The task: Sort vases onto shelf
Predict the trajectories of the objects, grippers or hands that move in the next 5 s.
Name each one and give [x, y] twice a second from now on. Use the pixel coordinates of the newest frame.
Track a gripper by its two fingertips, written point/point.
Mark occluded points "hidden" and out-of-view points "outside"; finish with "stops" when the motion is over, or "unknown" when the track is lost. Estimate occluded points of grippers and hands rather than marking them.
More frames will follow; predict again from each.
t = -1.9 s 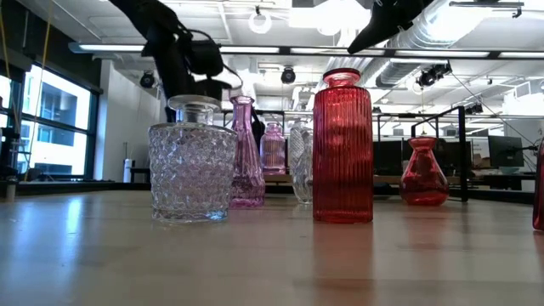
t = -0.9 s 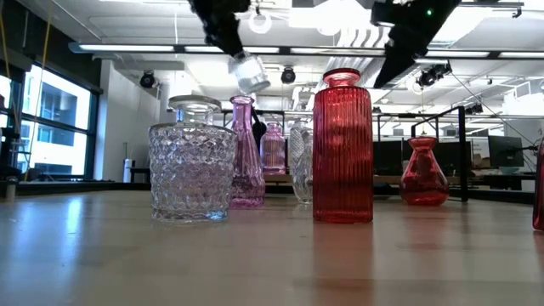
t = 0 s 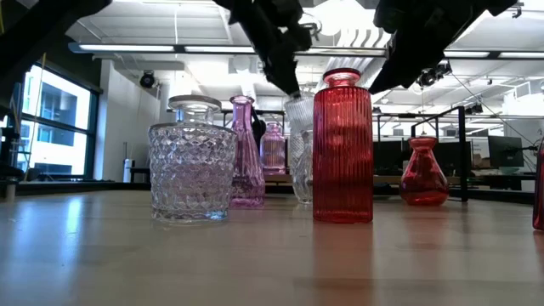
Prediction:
small clear ribbed vase: [301, 112] [301, 134] [301, 147] [298, 152] [300, 150] [301, 153] [301, 147] [301, 145] [303, 151] stops
robot's left gripper: [299, 100]/[299, 100] [303, 127]/[303, 127] [303, 132]/[304, 132] [298, 136]/[298, 136] [301, 136]/[302, 137] [304, 139]/[305, 140] [307, 137]/[308, 138] [304, 124]/[305, 124] [305, 133]/[306, 133] [307, 111]/[309, 111] [278, 33]/[281, 30]
robot's right gripper: [372, 91]/[372, 91] [385, 82]/[385, 82] [393, 89]/[393, 89] [395, 90]/[395, 90] [395, 90]/[395, 90] [396, 90]/[396, 90] [396, 90]/[396, 90] [395, 89]/[395, 89] [395, 89]/[395, 89] [365, 94]/[365, 94] [354, 109]/[354, 109]

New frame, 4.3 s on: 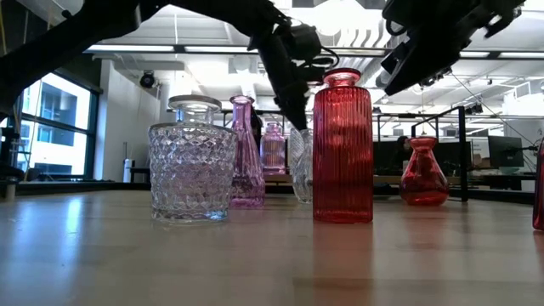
robot's left gripper: [303, 133]/[305, 134] [301, 44]/[304, 43] [256, 55]/[259, 52] [216, 73]/[221, 69] [210, 82]/[214, 78] [213, 71]/[217, 67] [215, 71]/[218, 66] [218, 62]/[220, 57] [219, 60]/[221, 54] stops
robot's right gripper: [387, 93]/[387, 93] [356, 99]/[356, 99] [351, 132]/[351, 132] [343, 129]/[343, 129] [339, 136]/[339, 136] [319, 148]/[319, 148] [335, 141]/[335, 141] [352, 152]/[352, 152] [343, 148]/[343, 148] [331, 142]/[331, 142] [324, 138]/[324, 138]

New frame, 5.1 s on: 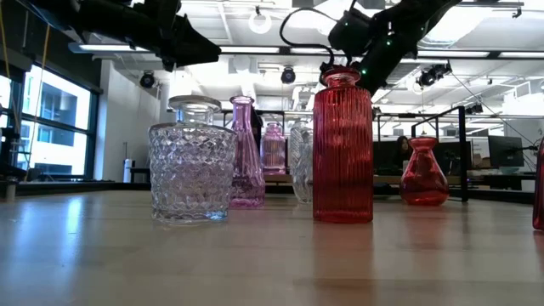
robot's right gripper: [322, 137]/[322, 137] [331, 148]/[331, 148] [320, 169]/[320, 169] [309, 157]/[309, 157] [329, 166]/[329, 166] [328, 163]/[328, 163] [325, 163]/[325, 163] [302, 152]/[302, 152] [300, 149]/[300, 149] [299, 146]/[299, 146] [298, 145]/[298, 145]

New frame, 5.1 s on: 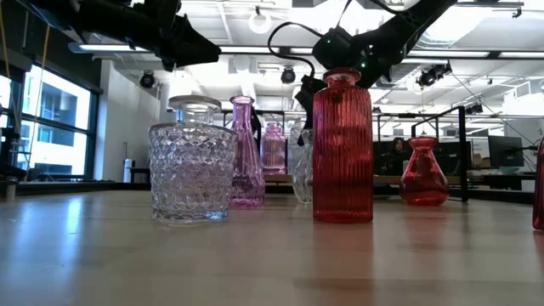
clear swirled oval vase: [309, 167] [309, 167] [309, 167] [309, 167] [307, 167] [304, 167] [307, 167] [305, 147] [309, 137] [314, 140] [312, 141]
robot's left gripper: [219, 58]/[222, 52] [219, 58]/[222, 52] [219, 62]/[221, 56] [222, 64]/[224, 58] [220, 68]/[223, 63] stops
robot's right gripper: [299, 145]/[299, 145] [292, 140]/[292, 140] [295, 100]/[295, 100] [304, 99]/[306, 103] [314, 126]/[317, 130] [309, 145]/[311, 147] [312, 144]/[312, 144] [308, 116]/[308, 116] [312, 113]/[312, 113] stops

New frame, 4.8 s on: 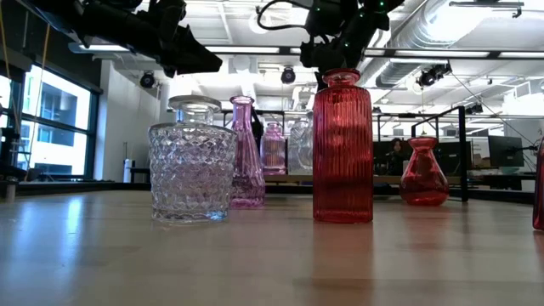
clear swirled oval vase: [314, 140] [310, 141] [304, 143] [306, 144] [310, 144] [309, 144] [307, 145] stops
robot's right gripper: [314, 116]/[314, 116] [313, 116]/[313, 116] [308, 124]/[308, 124] [313, 123]/[313, 123] [309, 120]/[310, 121] [306, 119]/[307, 120] [309, 121]/[310, 122] [304, 115]/[305, 116] [341, 124]/[342, 124] [342, 153]/[342, 153] [330, 146]/[330, 146]

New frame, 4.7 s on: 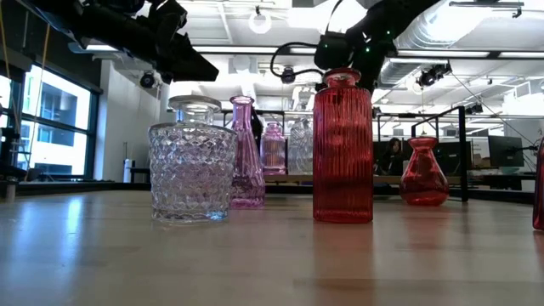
robot's left gripper: [217, 78]/[219, 73] [217, 78]/[219, 74] [217, 78]/[219, 73] [217, 78]/[219, 73] [217, 78]/[219, 73] [217, 78]/[219, 74] [229, 59]/[229, 52] [229, 97]/[228, 94] [198, 118]/[197, 117] [187, 132]/[185, 128] [190, 152]/[189, 149]
robot's right gripper: [339, 149]/[339, 149] [329, 146]/[329, 146] [323, 144]/[323, 144] [320, 142]/[320, 142] [319, 142]/[319, 142] [321, 105]/[321, 105] [343, 55]/[343, 55] [379, 69]/[379, 69] [398, 79]/[398, 79] stops

